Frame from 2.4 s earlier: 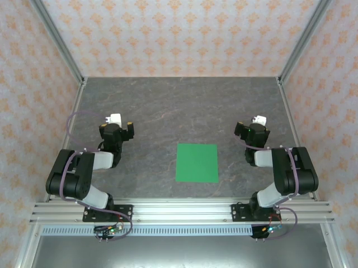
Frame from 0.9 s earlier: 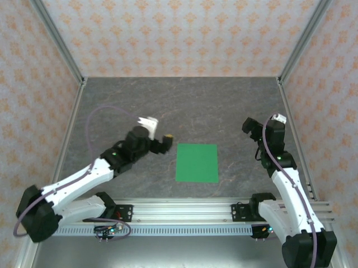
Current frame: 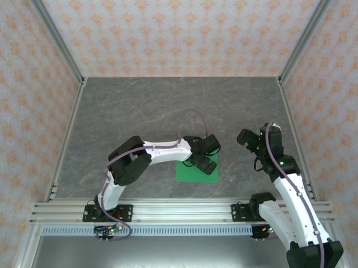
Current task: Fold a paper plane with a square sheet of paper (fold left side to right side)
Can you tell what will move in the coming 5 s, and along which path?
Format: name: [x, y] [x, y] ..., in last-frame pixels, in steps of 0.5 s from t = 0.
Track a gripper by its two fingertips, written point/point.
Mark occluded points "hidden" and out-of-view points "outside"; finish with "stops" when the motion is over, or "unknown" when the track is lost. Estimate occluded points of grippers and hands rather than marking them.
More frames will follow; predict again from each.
green square paper: [197, 162] [195, 160] [186, 155] [186, 154] [186, 154] [186, 153] [190, 151] stops
robot's left gripper: [193, 157]/[209, 168] [191, 154]/[207, 164] [184, 144]/[199, 155] [183, 144]/[198, 155] [166, 147]/[181, 152] [171, 151]/[182, 154] [175, 145]/[186, 148] [176, 143]/[188, 146] [164, 145]/[176, 146] [167, 150]/[178, 150] [172, 153]/[183, 153]
robot's right gripper: [244, 134]/[263, 144] [244, 134]/[263, 144] [244, 135]/[263, 144] [241, 135]/[259, 145] [213, 142]/[226, 147] [198, 147]/[206, 149] [199, 153]/[207, 155] [198, 156]/[206, 158] [198, 144]/[208, 146] [200, 147]/[210, 149] [196, 138]/[213, 139]

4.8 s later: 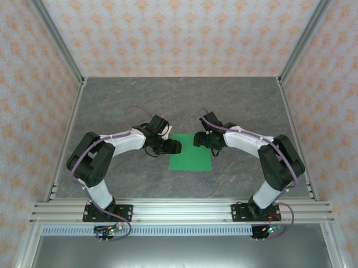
green square paper: [191, 152] [191, 152] [190, 151] [193, 146] [197, 137] [202, 123] [196, 118] [198, 121] [194, 122] [193, 125] [187, 142]
robot's left gripper: [169, 152]/[180, 151] [174, 155]/[185, 155] [175, 154]/[186, 154] [171, 152]/[182, 152] [159, 138]/[171, 137] [160, 128]/[170, 127] [171, 112]/[176, 118] [178, 113]/[181, 122] [177, 115]/[178, 119] [177, 119]/[177, 120] [176, 138]/[176, 138]
robot's right gripper: [198, 143]/[212, 144] [195, 138]/[212, 140] [191, 140]/[207, 143] [193, 149]/[201, 150] [195, 139]/[198, 141] [198, 120]/[200, 121] [200, 115]/[200, 114] [200, 119]/[200, 118] [201, 121]/[202, 120] [204, 120]/[211, 119] [213, 127]/[233, 129]

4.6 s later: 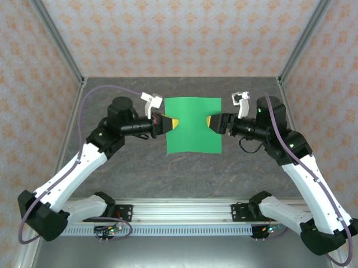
green square paper: [194, 125] [186, 147] [182, 147] [182, 147] [182, 147] [182, 147] [184, 147] [186, 147] stops
robot's left gripper: [178, 121]/[178, 121] [174, 142]/[174, 142] [170, 142]/[170, 142] [170, 142]/[170, 142] [170, 142]/[170, 142] [170, 142]/[173, 142] [175, 135]/[182, 133] [180, 139]/[188, 137] stops
robot's right gripper: [207, 119]/[217, 119] [213, 129]/[233, 132] [204, 136]/[219, 142] [197, 139]/[202, 141] [193, 137]/[196, 139] [193, 141]/[195, 142] [193, 142]/[195, 143] [192, 141]/[195, 143] [192, 140]/[196, 141] [195, 131]/[201, 134] [193, 131]/[198, 135]

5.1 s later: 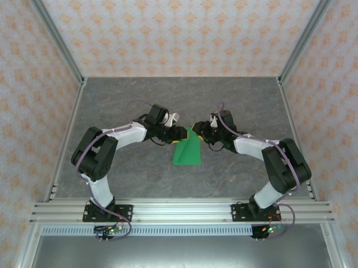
robot's left gripper: [182, 140]/[188, 138] [183, 140]/[188, 138] [178, 139]/[186, 137] [177, 141]/[185, 139] [179, 145]/[188, 144] [180, 144]/[189, 144] [180, 144]/[190, 144] stops
robot's right gripper: [192, 129]/[197, 133] [190, 132]/[192, 135] [191, 130]/[192, 130] [197, 136]/[197, 136] [199, 135]/[200, 135] [200, 131]/[208, 134] [207, 130]/[217, 134] [209, 133]/[219, 136] [208, 137]/[218, 141] stops

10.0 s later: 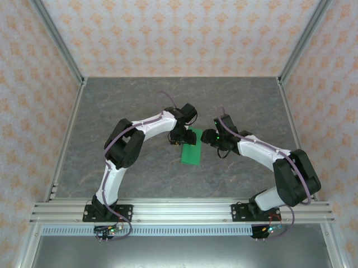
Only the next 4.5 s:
robot's right gripper: [204, 138]/[214, 142] [204, 139]/[213, 143] [204, 139]/[212, 143] [203, 140]/[211, 143] [203, 140]/[208, 143] [203, 142]/[203, 142] [210, 132]/[211, 132] [209, 135]/[210, 135] stops

